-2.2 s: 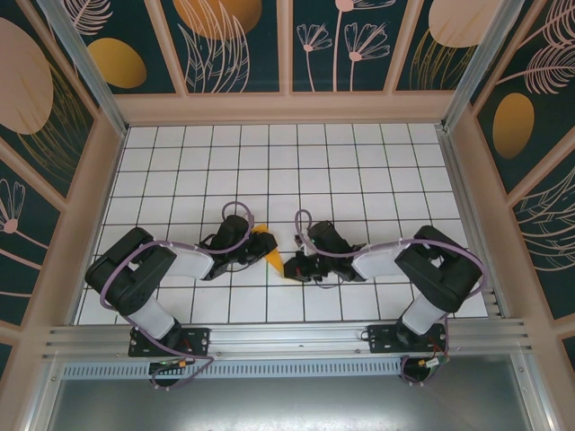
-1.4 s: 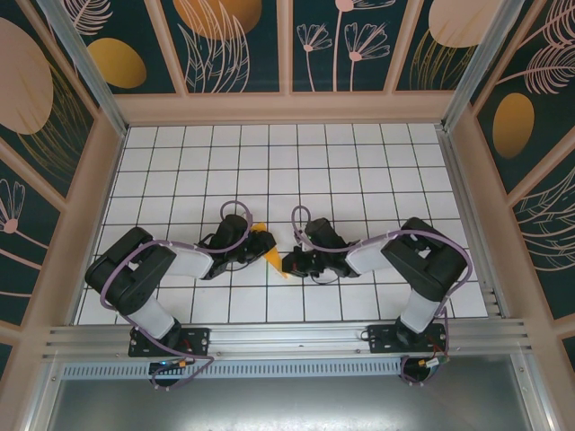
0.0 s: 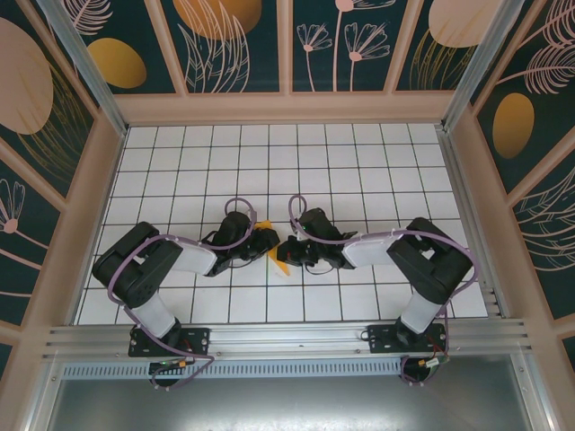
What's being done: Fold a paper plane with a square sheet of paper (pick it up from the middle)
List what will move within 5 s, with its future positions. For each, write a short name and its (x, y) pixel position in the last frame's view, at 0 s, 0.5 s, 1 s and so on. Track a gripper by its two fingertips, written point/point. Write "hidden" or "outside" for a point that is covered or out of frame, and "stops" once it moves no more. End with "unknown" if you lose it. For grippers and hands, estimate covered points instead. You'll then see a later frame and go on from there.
orange paper plane: (270, 245) (267, 244) (265, 243) (264, 244) (264, 244) (263, 245) (260, 245) (258, 245) stops
robot's left gripper: (274, 243)/(279, 239) (271, 235)/(279, 230) (267, 229)/(275, 223) (268, 229)/(276, 225) (269, 233)/(278, 228) (262, 237)/(270, 233) (256, 236)/(264, 231) (248, 234)/(255, 229) (238, 232)/(245, 227) (219, 229)/(227, 224) (256, 223)/(262, 221)

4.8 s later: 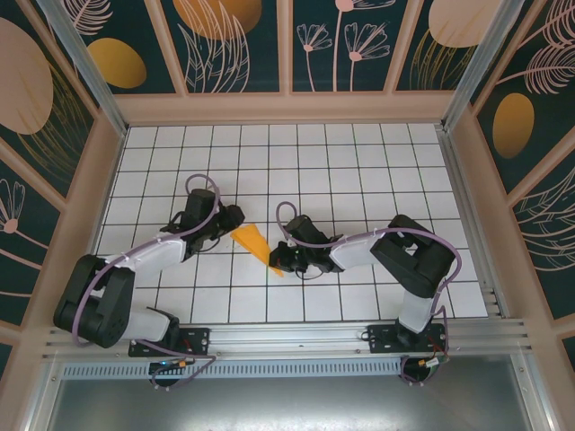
robot's left gripper: (233, 219)/(241, 215) (256, 237)/(263, 234) (250, 237)/(257, 233) (237, 232)/(245, 227) (227, 219)/(235, 214) (257, 238)/(264, 234) stops
robot's right gripper: (270, 264)/(271, 264) (270, 263)/(271, 264) (270, 263)/(271, 264) (270, 263)/(271, 264) (270, 263)/(270, 264) (270, 263)/(270, 263) (263, 258)/(263, 258) (272, 269)/(272, 269) (284, 275)/(285, 275) (267, 255)/(267, 255) (271, 259)/(272, 260)

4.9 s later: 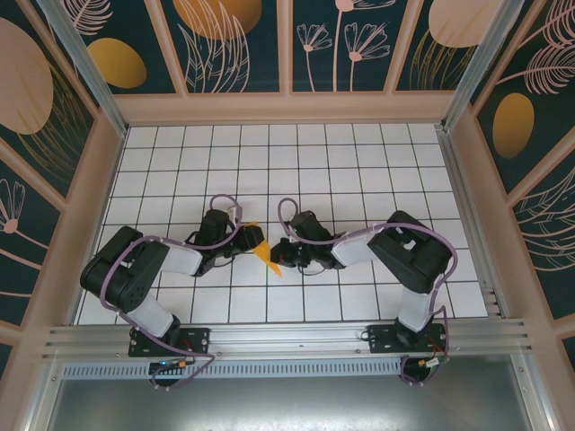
robot's left gripper: (256, 237)/(263, 234) (257, 237)/(263, 234) (256, 237)/(263, 234) (248, 234)/(256, 231) (238, 228)/(246, 224) (226, 222)/(235, 217) (252, 226)/(259, 223) (255, 236)/(263, 232) (262, 235)/(270, 232) stops
robot's right gripper: (271, 259)/(272, 259) (269, 258)/(270, 258) (267, 260)/(267, 261) (267, 260)/(268, 261) (267, 261)/(268, 261) (267, 261)/(268, 261) (267, 260)/(267, 261) (267, 260)/(267, 260) (267, 260)/(267, 261) (266, 261)/(267, 261) (277, 280)/(278, 280)

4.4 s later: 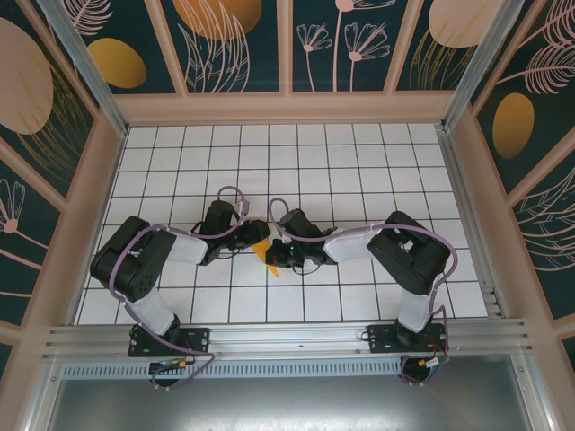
orange paper plane: (258, 243) (258, 243) (251, 241) (251, 241) (251, 241) (251, 241) (251, 241) (251, 242) (258, 238) (277, 228) (298, 220)
robot's left gripper: (263, 234)/(270, 231) (263, 234)/(269, 231) (241, 211)/(255, 204) (233, 236)/(257, 228) (240, 234)/(257, 229) (236, 240)/(245, 238) (230, 247)/(237, 245) (231, 246)/(238, 243) (231, 243)/(240, 240) (228, 224)/(239, 219) (226, 227)/(237, 222)
robot's right gripper: (267, 261)/(267, 261) (273, 273)/(274, 273) (289, 258)/(292, 258) (286, 252)/(290, 253) (281, 252)/(286, 253) (266, 249)/(276, 251) (257, 251)/(266, 253) (252, 255)/(261, 256) (253, 255)/(253, 255) (293, 217)/(294, 218) (301, 228)/(303, 228)

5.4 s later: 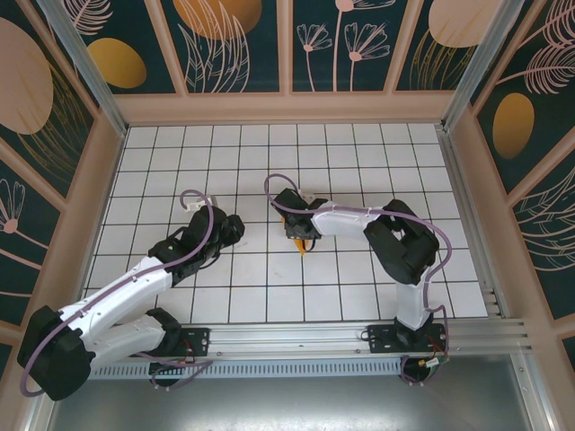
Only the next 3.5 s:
robot's left gripper: (226, 227)/(237, 222) (226, 228)/(238, 223) (221, 225)/(235, 220) (149, 222)/(181, 206) (144, 211)/(176, 200) (144, 205)/(176, 196) stops
robot's right gripper: (299, 228)/(305, 228) (299, 228)/(306, 228) (301, 194)/(319, 197) (401, 202)/(421, 210) (393, 200)/(412, 203) (388, 194)/(418, 198) stops

